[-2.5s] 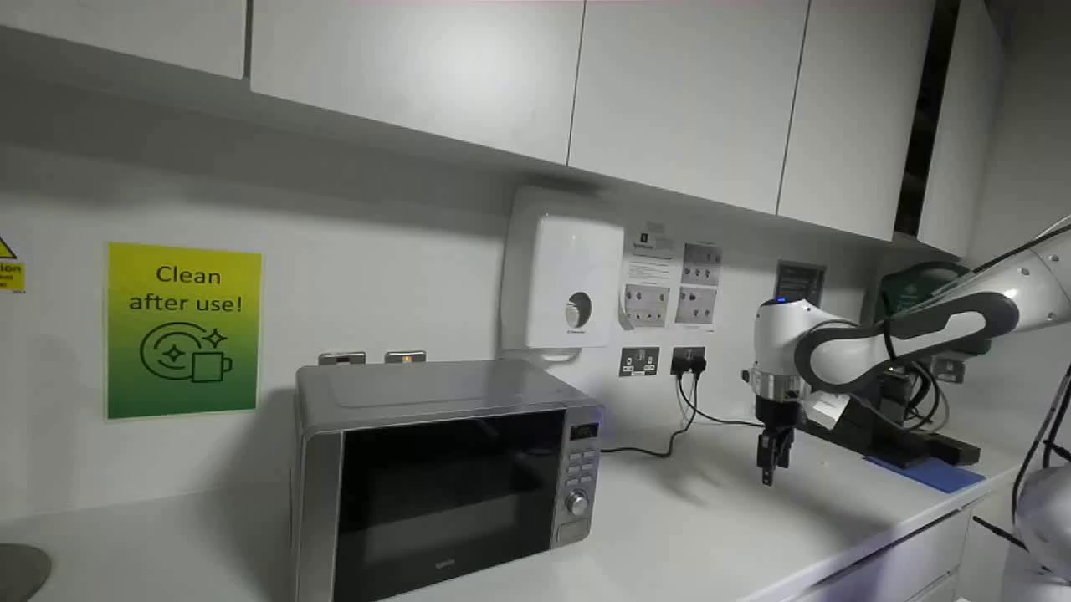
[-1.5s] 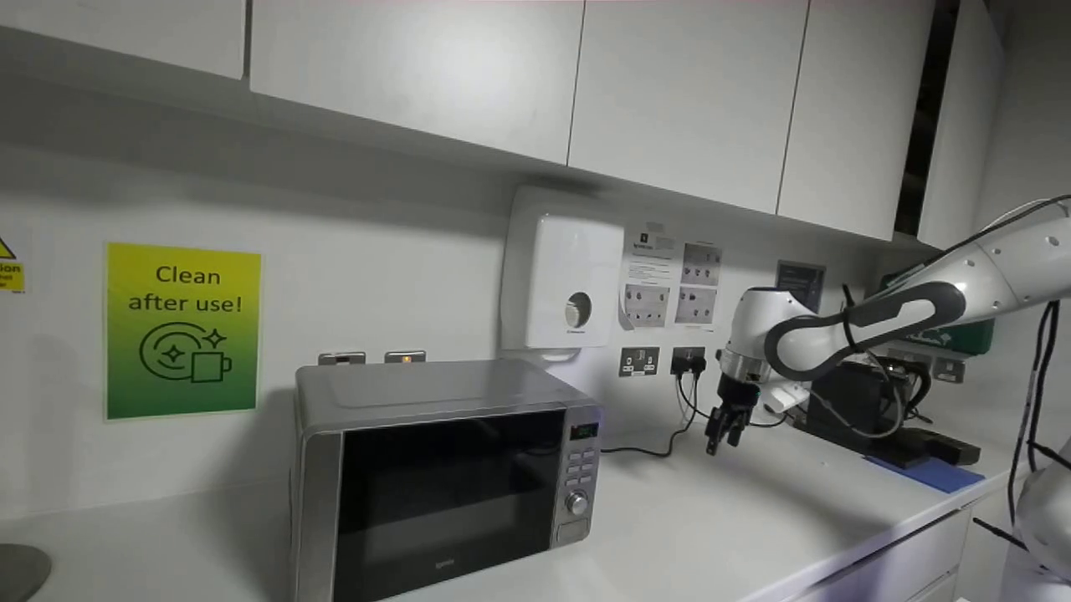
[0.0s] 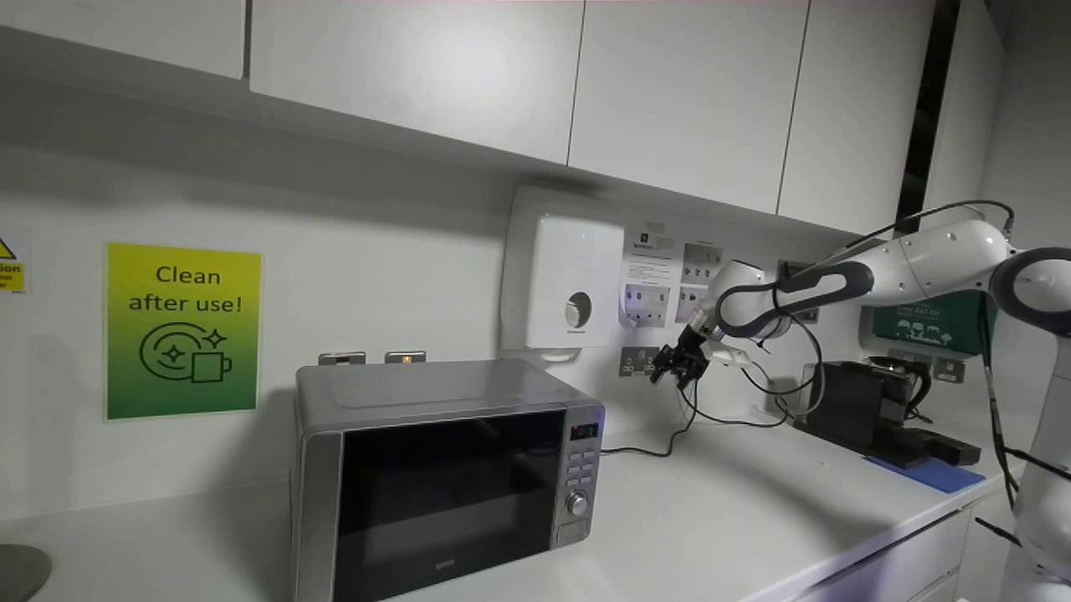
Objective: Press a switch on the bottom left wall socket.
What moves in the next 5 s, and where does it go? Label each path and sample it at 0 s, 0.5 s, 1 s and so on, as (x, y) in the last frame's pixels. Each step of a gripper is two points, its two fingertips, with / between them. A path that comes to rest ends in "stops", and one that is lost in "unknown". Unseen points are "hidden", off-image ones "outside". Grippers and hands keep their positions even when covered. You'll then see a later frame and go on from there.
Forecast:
gripper: (678, 388)/(653, 383) (674, 381)/(653, 380) (671, 379)/(664, 380) (664, 377)/(664, 377) (664, 377)/(664, 377) (664, 380)/(663, 380) (660, 383)/(660, 383) (651, 374)/(651, 374) (648, 366)/(648, 366) (643, 364)/(643, 364) (639, 361)/(639, 361)

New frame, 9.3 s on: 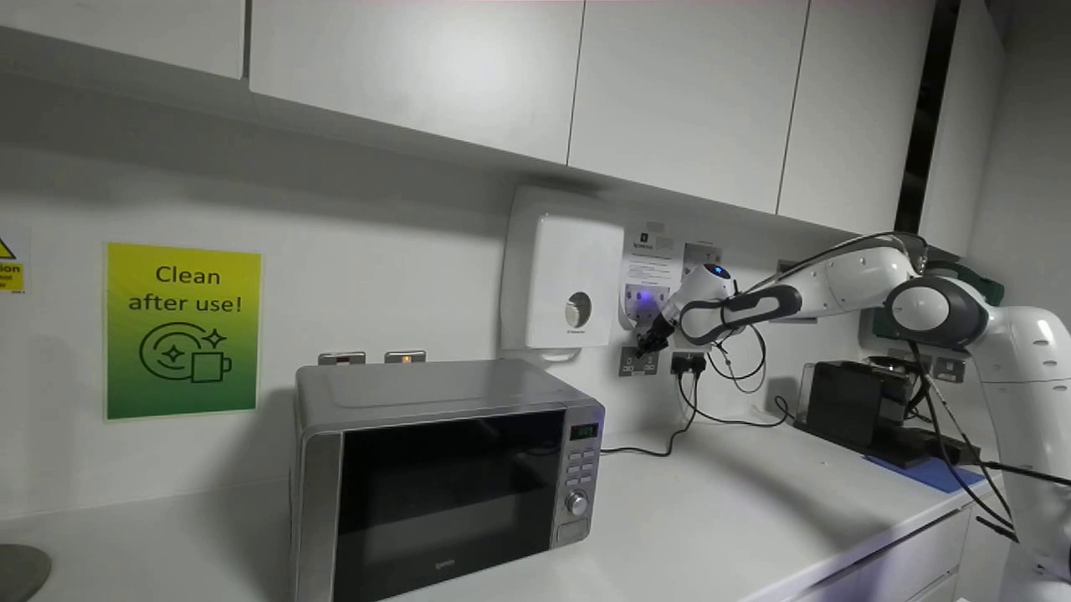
gripper: (639, 357)/(638, 357) (639, 354)/(639, 354) (640, 351)/(639, 351) (644, 345)/(644, 345) (648, 349)/(647, 349) (657, 363)/(657, 363) (677, 370)/(676, 370) (709, 374)/(709, 374) (717, 374)/(717, 374) (717, 376)/(717, 376) (728, 388)/(728, 389)

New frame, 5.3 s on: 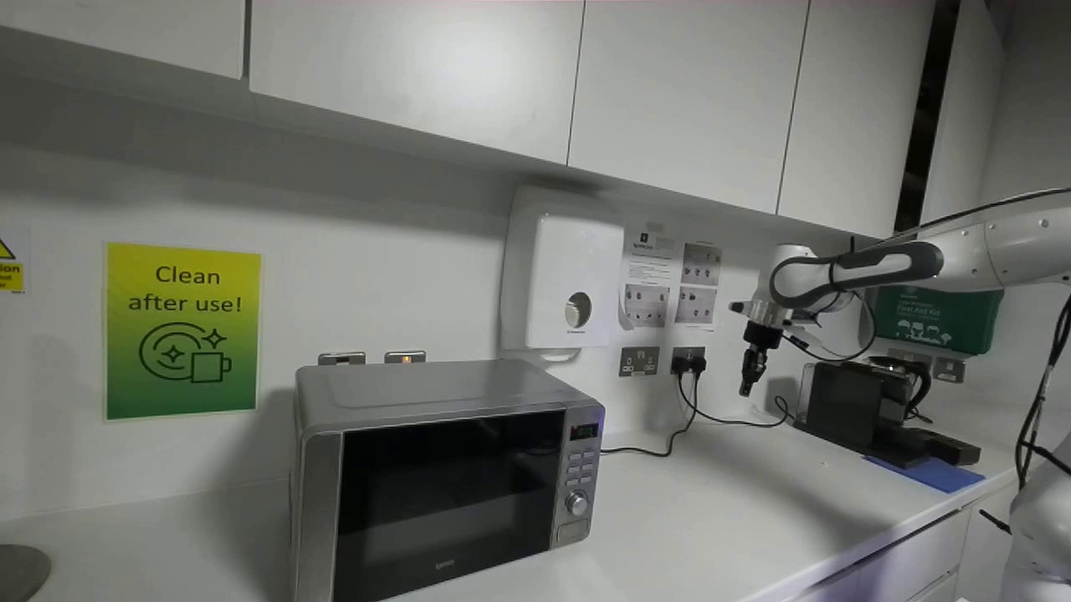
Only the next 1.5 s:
gripper: (743, 395)/(743, 395) (763, 396)/(763, 396) (776, 389)/(777, 389) (796, 392)/(796, 392)

